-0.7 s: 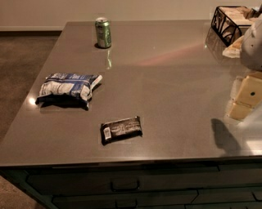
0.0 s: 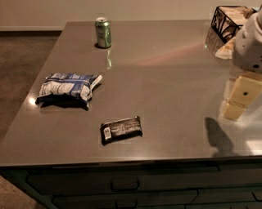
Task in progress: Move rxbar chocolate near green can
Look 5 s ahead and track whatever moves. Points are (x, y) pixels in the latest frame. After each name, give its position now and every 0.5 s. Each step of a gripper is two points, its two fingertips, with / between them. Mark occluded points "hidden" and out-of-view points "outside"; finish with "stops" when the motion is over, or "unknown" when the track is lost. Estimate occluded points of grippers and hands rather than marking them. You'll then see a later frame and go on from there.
dark chocolate rxbar: (122, 130) (122, 130) (122, 130) (122, 130) (122, 130) (122, 130) (122, 130) (121, 129) (121, 129) (124, 119) (133, 93)
robot gripper: (227, 119)/(216, 55) (203, 129)/(191, 66) (179, 140)/(166, 77) (160, 149)/(146, 87) (149, 154)/(135, 94) (143, 154)/(134, 98) (138, 153)/(132, 102) (136, 147)/(133, 110) (135, 140)/(133, 117) (136, 127)/(136, 114) (143, 103)/(145, 91)

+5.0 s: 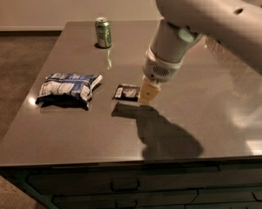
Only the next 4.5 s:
dark chocolate rxbar: (133, 93) (135, 83) (139, 75) (143, 67) (144, 58) (143, 53) (138, 51) (134, 50) (129, 50) (125, 50)
robot gripper: (143, 103)/(145, 91) (145, 93)/(147, 81) (144, 84)/(149, 74) (145, 76)/(150, 66) (145, 66)/(150, 57) (142, 60)/(148, 52) (138, 58)/(144, 50) (133, 57)/(139, 49) (128, 56)/(134, 48) (124, 56)/(131, 47)

